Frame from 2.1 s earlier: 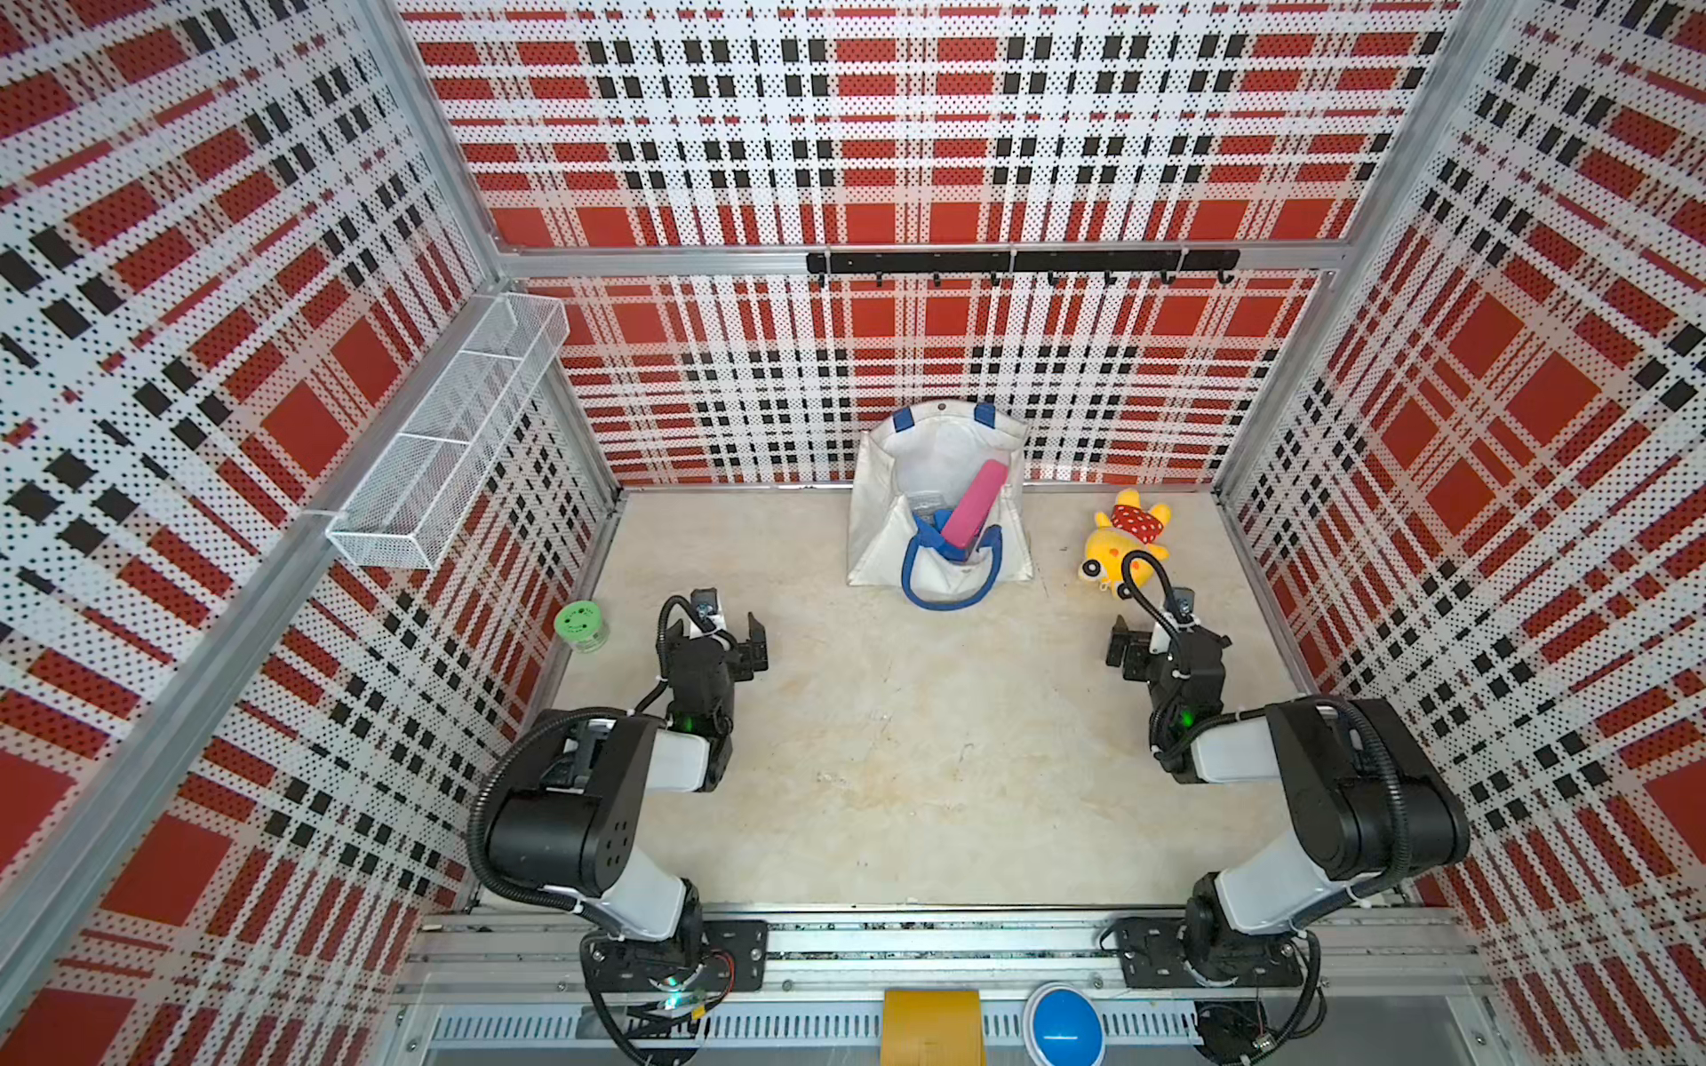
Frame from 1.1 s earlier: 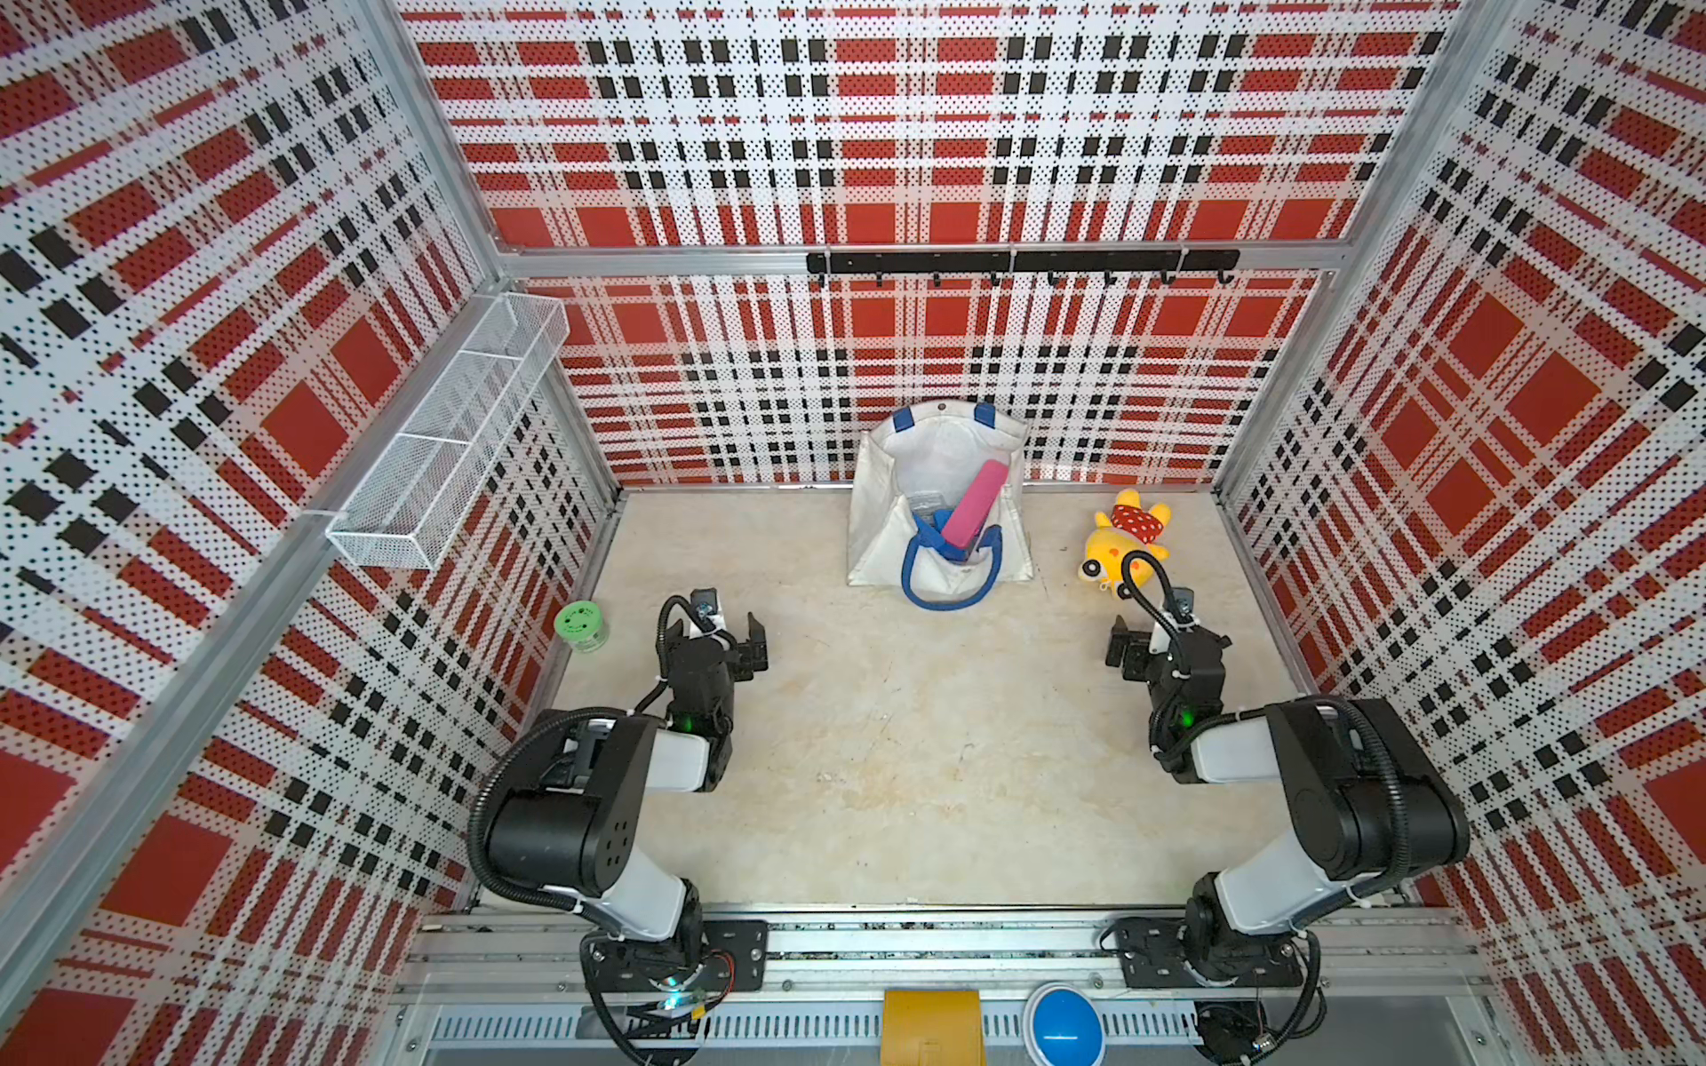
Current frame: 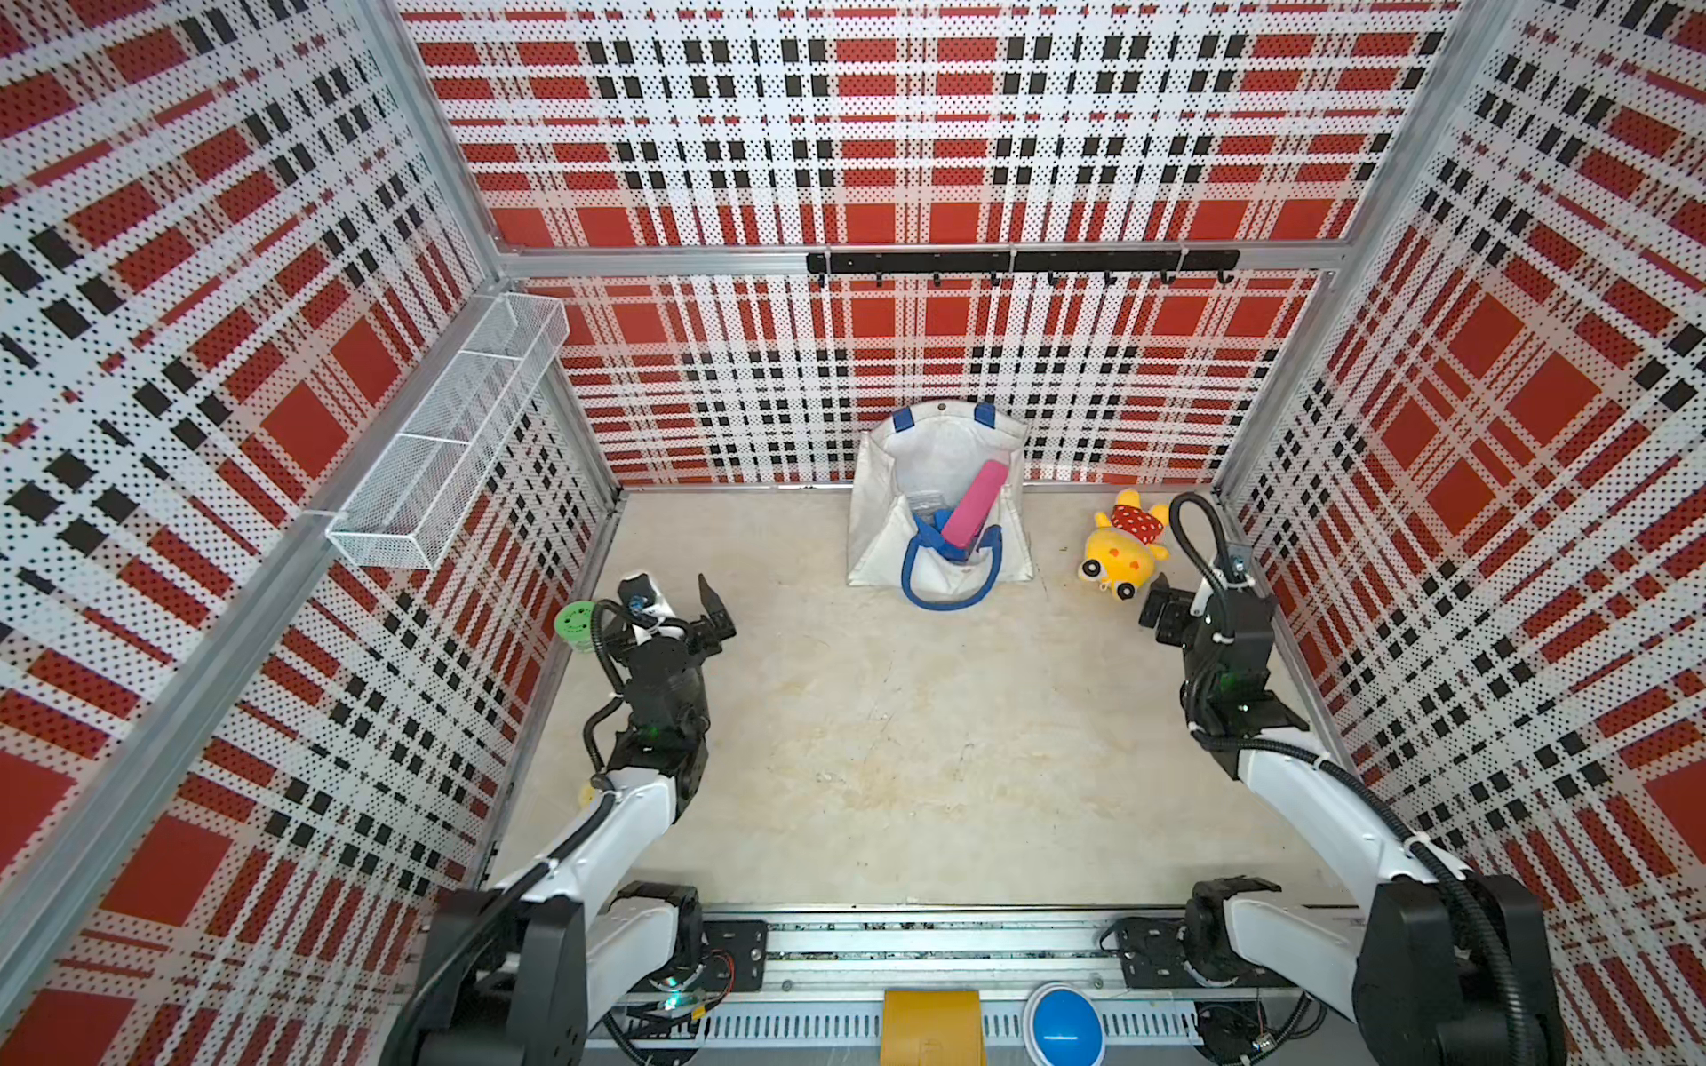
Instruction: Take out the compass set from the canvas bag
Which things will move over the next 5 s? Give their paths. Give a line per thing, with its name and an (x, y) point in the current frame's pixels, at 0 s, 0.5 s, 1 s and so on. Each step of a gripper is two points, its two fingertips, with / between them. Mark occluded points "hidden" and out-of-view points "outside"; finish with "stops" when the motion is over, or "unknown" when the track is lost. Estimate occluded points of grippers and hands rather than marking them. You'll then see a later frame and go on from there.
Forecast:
white canvas bag with blue handles: (938, 501) (938, 501) (938, 501) (938, 501) (938, 501) (939, 504) (943, 526) (941, 572) (934, 581) stops
blue plastic compass case: (941, 533) (941, 533) (941, 533) (941, 533) (941, 533) (940, 536) (938, 558) (938, 604) stops
pink plastic compass case: (976, 504) (976, 504) (976, 504) (976, 504) (976, 504) (976, 507) (976, 528) (976, 572) stops
robot's left gripper: (628, 604)/(699, 580) (635, 572)/(696, 532) (677, 551)/(725, 508) (828, 521)/(867, 497) (883, 501)/(923, 491) (906, 509)/(909, 508) (899, 563)/(904, 562) (869, 609)/(911, 607) (800, 517)/(852, 511) (875, 485)/(920, 490) (901, 523)/(905, 524)
robot's right gripper: (1159, 577)/(1233, 590) (1151, 602)/(1216, 626) (1193, 583)/(1227, 626) (1115, 537)/(1144, 571) (1051, 544)/(1088, 571) (1051, 557)/(1083, 578) (1020, 569)/(1058, 589) (993, 593)/(1035, 612) (983, 612)/(1023, 630) (981, 628)/(1024, 646) (990, 619)/(996, 622)

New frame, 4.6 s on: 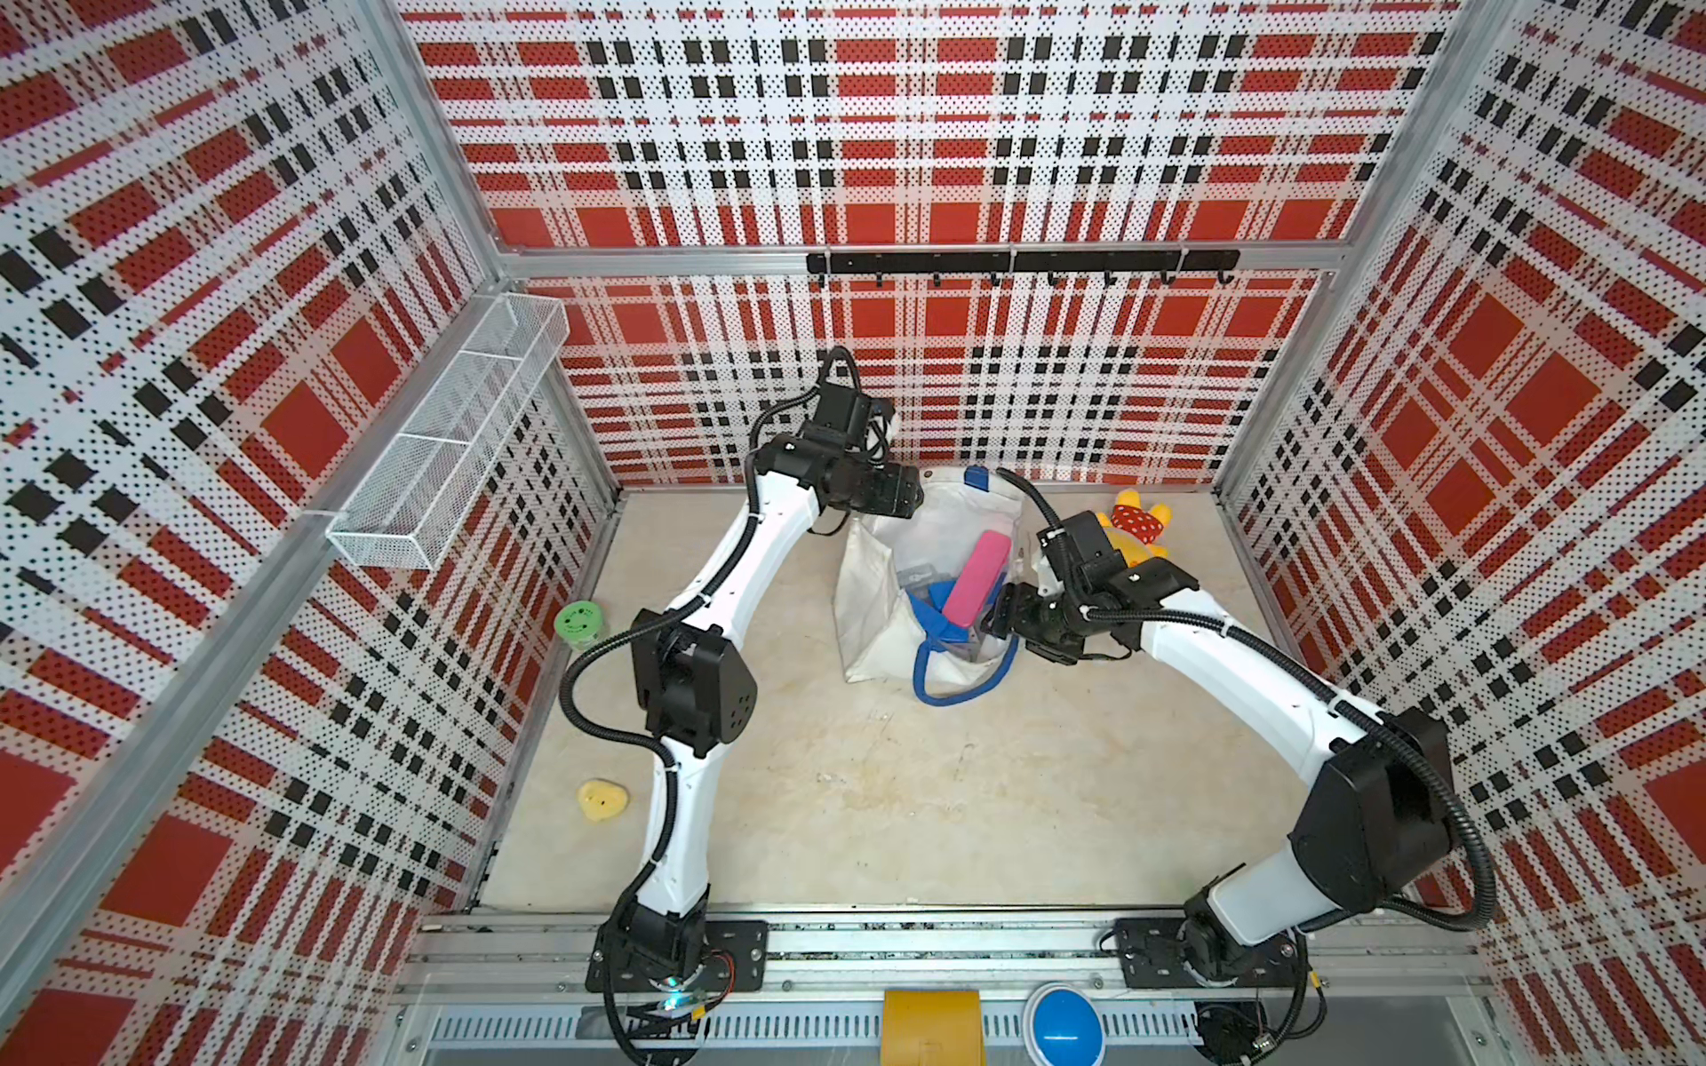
white canvas bag with blue handles: (933, 581) (925, 583) (891, 619) (888, 637) (887, 637) (885, 637) (872, 615) (864, 613) stops
blue plastic compass case: (938, 610) (926, 608) (887, 618) (869, 629) (869, 629) (869, 629) (857, 607) stops
pink plastic compass case: (976, 578) (973, 576) (904, 583) (877, 597) (877, 597) (877, 597) (872, 570) stops
robot's left gripper: (880, 493)/(925, 499) (896, 527)/(901, 528) (836, 598)/(844, 599) (770, 581)/(826, 578) (778, 574)/(836, 577) (801, 604)/(838, 606) (829, 574)/(832, 575) (864, 566)/(867, 567) (852, 553)/(854, 553) stops
robot's right gripper: (981, 627)/(1023, 645) (989, 616)/(992, 617) (958, 566)/(969, 569) (943, 555)/(981, 567) (964, 598)/(1007, 611) (948, 628)/(978, 638) (940, 624)/(947, 627) (907, 647)/(915, 652) (934, 612)/(961, 625) (884, 633)/(902, 635) (830, 683)/(849, 682)

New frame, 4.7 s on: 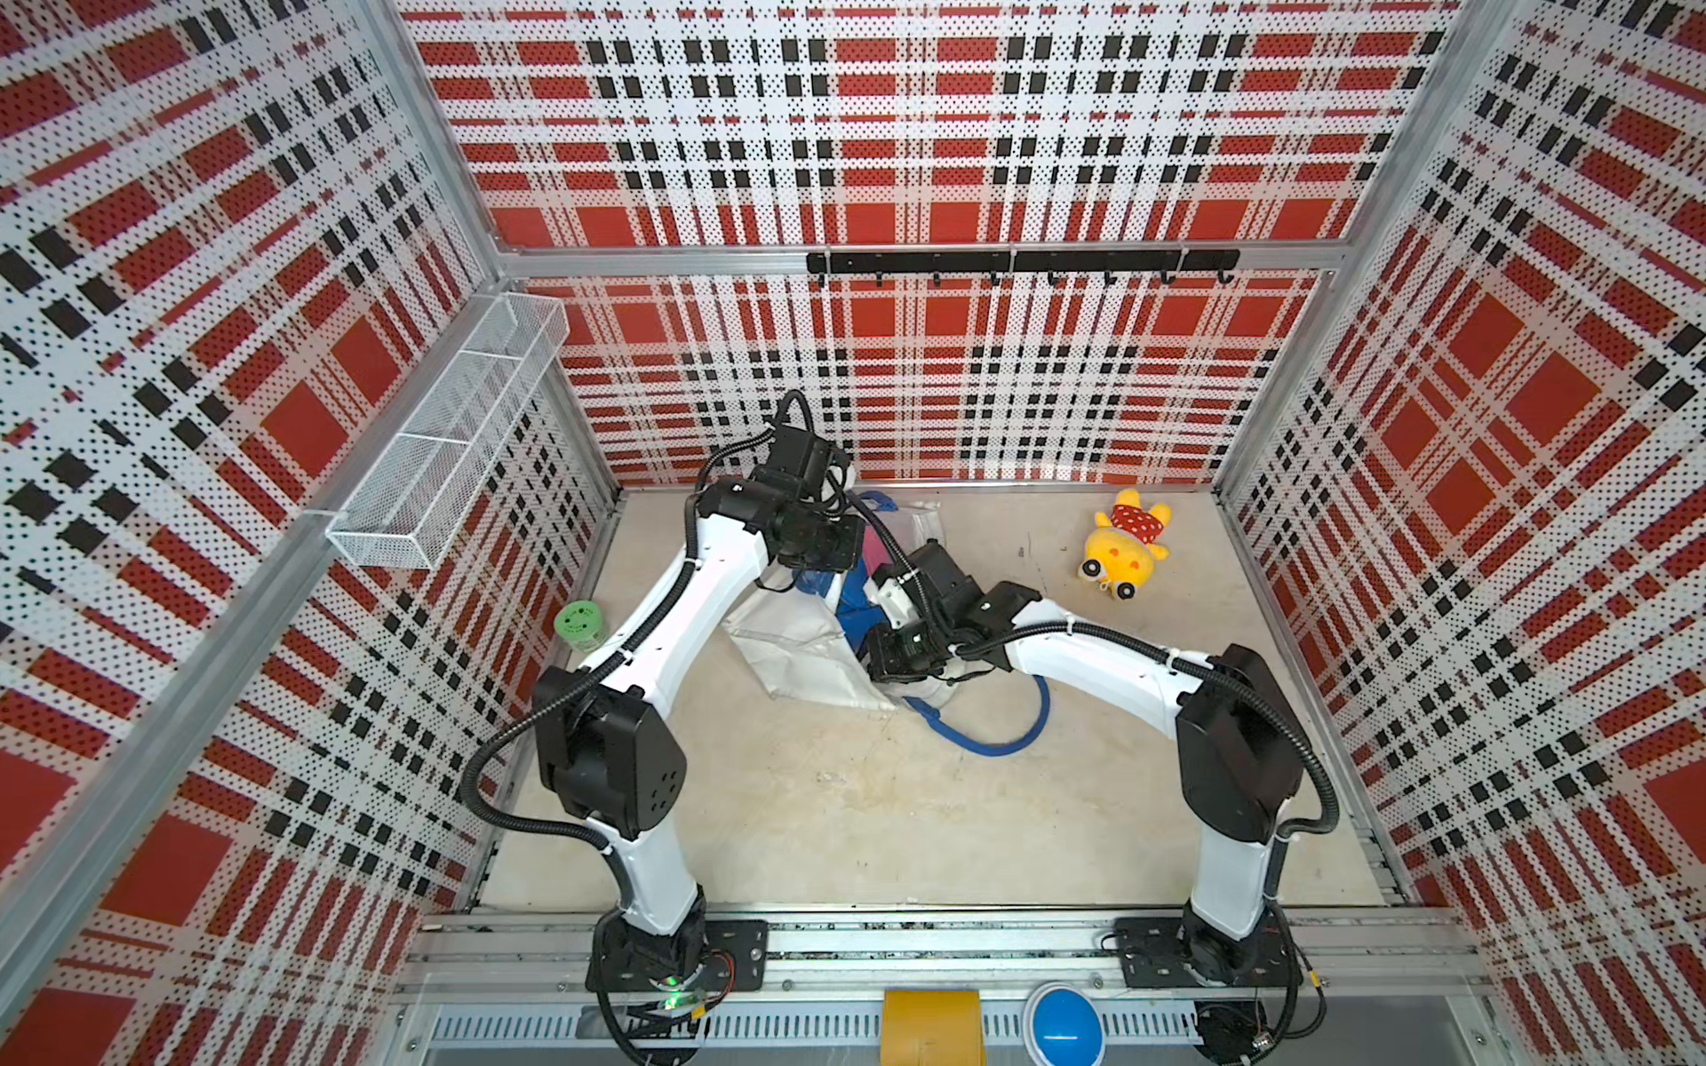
robot's right gripper: (848, 674)/(865, 674) (826, 688)/(846, 687) (866, 647)/(899, 653) (860, 649)/(907, 664) (852, 654)/(897, 678) (847, 654)/(875, 676) (853, 648)/(865, 659) (877, 645)/(904, 665) (874, 628)/(900, 660) (858, 630)/(882, 674) (862, 620)/(883, 657)

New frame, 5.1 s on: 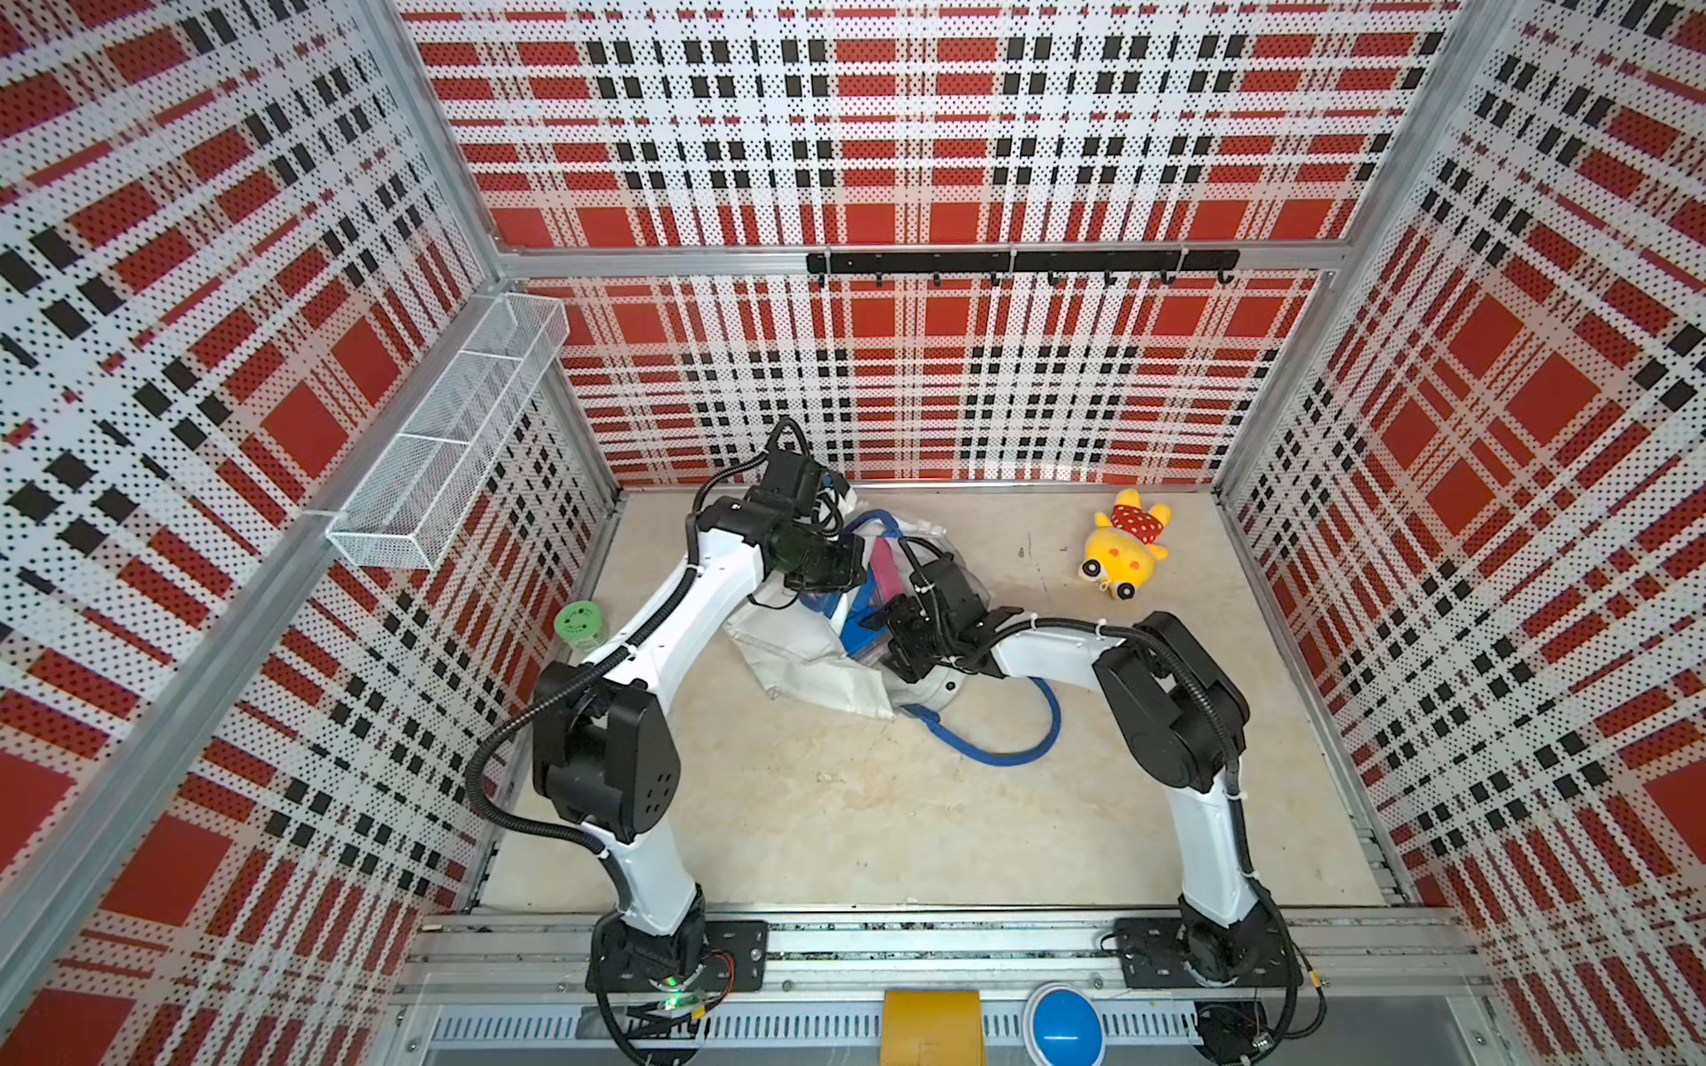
clear plastic compass case: (882, 656) (882, 656) (882, 656) (882, 656) (885, 656) (902, 643) (1002, 607) (1100, 639) (1125, 638) stops
robot's right gripper: (863, 621)/(884, 656) (874, 627)/(885, 646) (878, 627)/(889, 645) (881, 632)/(894, 654) (888, 643)/(893, 651) (912, 624)/(918, 632) (1029, 569)/(1034, 576) (1139, 626)/(1141, 635) (1150, 625)/(1151, 634) (1163, 612)/(1171, 645) (931, 635)/(952, 652)

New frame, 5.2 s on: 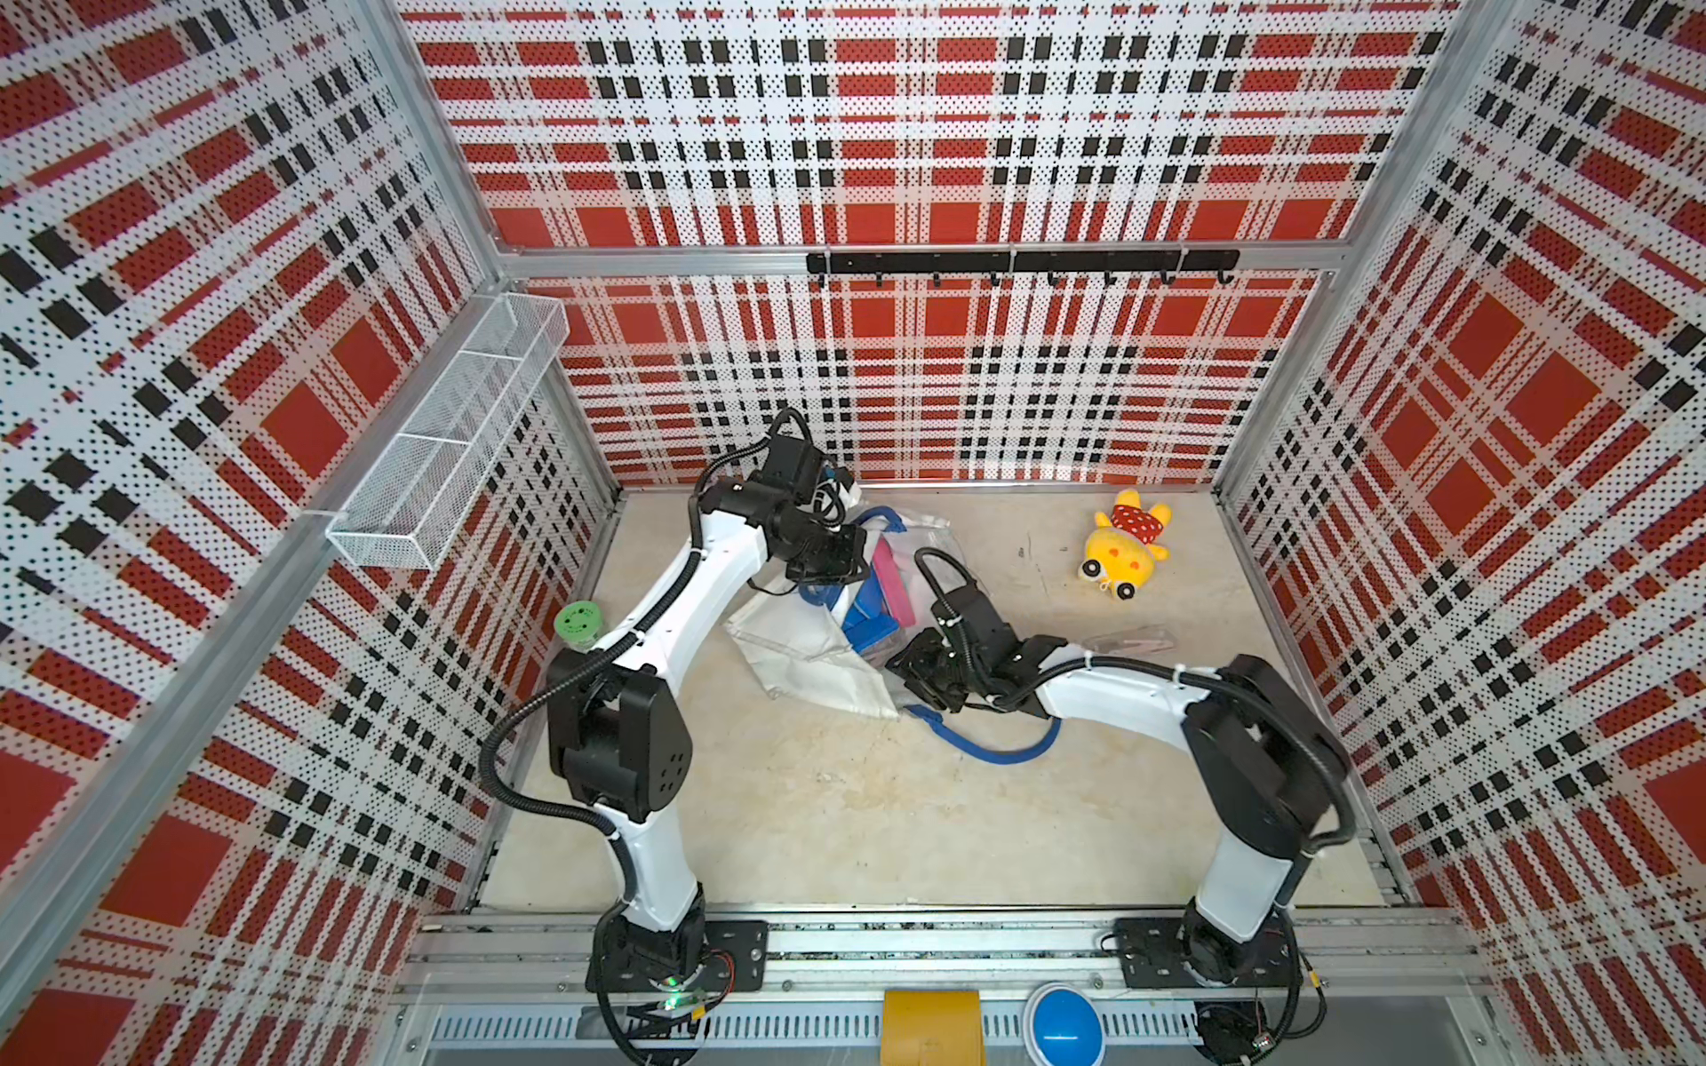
blue plastic compass case: (866, 616) (864, 619) (864, 624) (864, 623) (864, 620) (864, 617) (941, 626) (1070, 643) (1128, 661) (1138, 680) (1136, 680)
robot's right gripper: (889, 663)/(906, 680) (876, 622)/(887, 644) (885, 620)/(894, 641) (876, 611)/(882, 628) (860, 610)/(864, 623) (863, 617)/(868, 625) (910, 580)/(916, 588) (1060, 590)/(1065, 598) (1167, 663)/(1169, 674) stops

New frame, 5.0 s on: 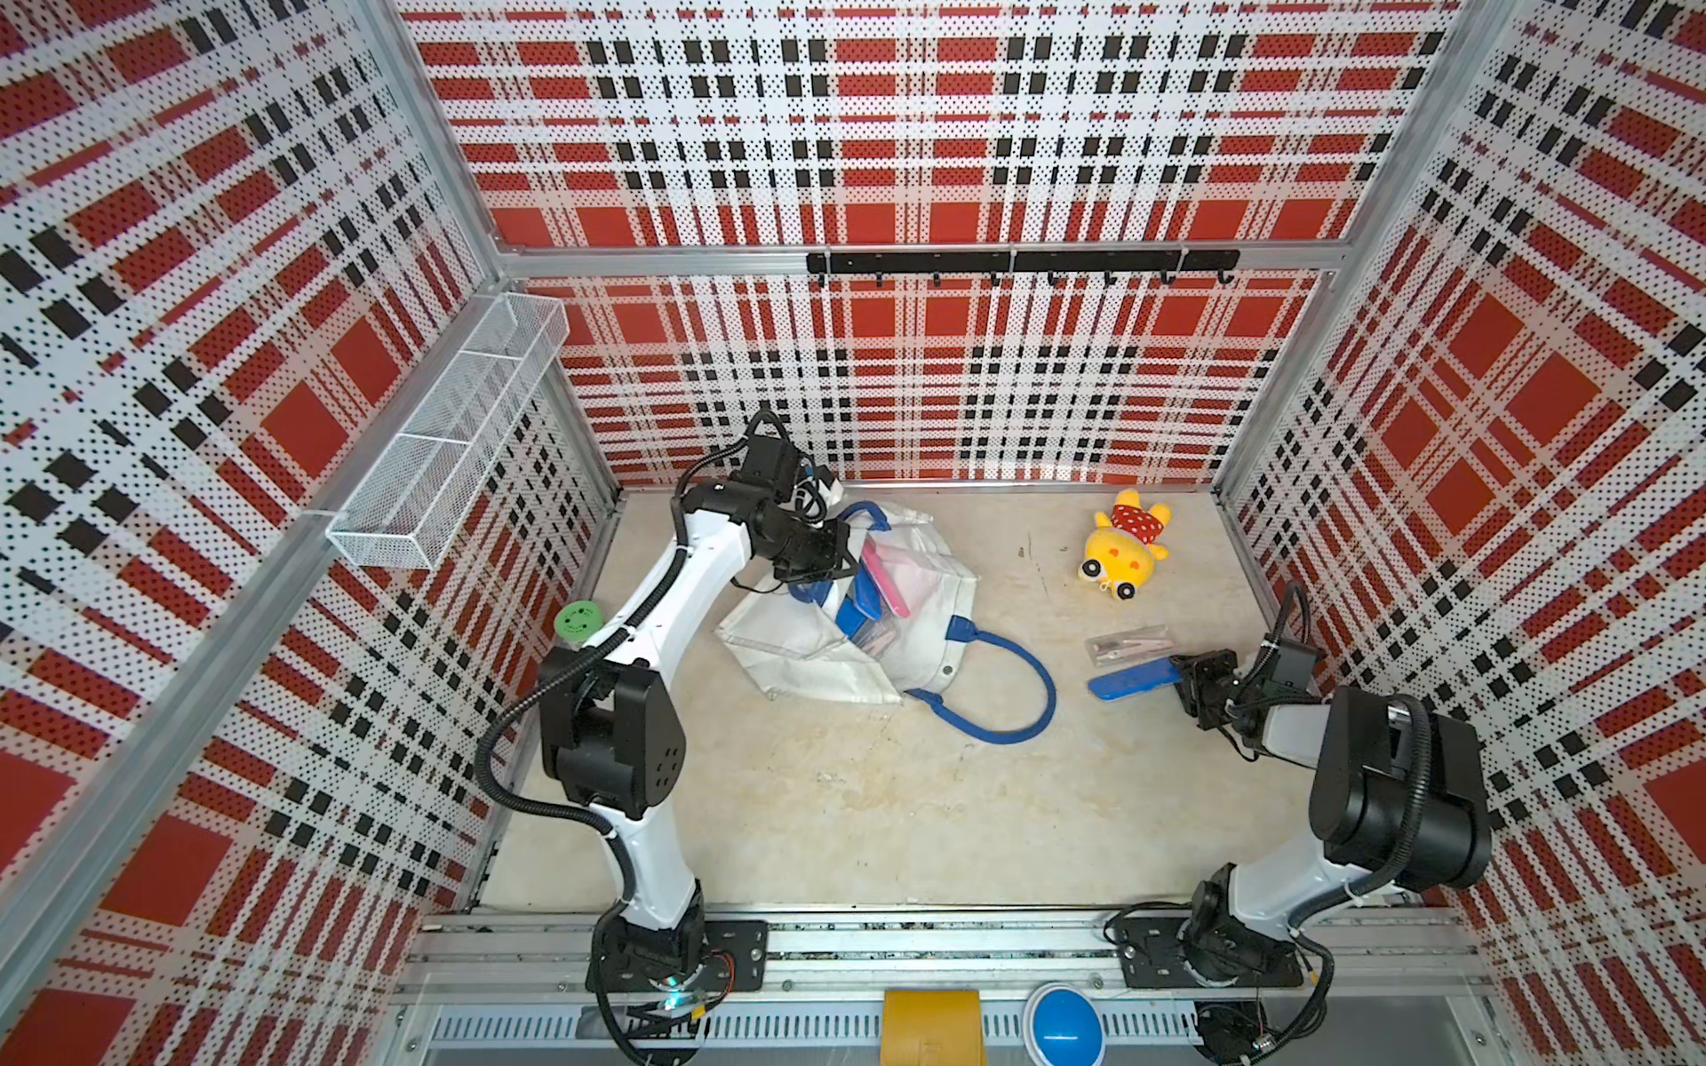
robot's left gripper: (857, 571)/(859, 570) (857, 571)/(859, 570) (852, 570)/(854, 570) (825, 552)/(827, 552) (826, 553)/(828, 552) (820, 534)/(823, 533) (836, 525)/(838, 524) stops
robot's right gripper: (1171, 658)/(1173, 676) (1193, 652)/(1199, 690) (997, 583)/(1020, 598) (930, 621)/(967, 637) (922, 644)/(954, 663) (901, 618)/(903, 620) (865, 595)/(867, 597) (911, 626)/(918, 633) (888, 565)/(908, 580) (862, 606)/(886, 630) (856, 614)/(886, 646)

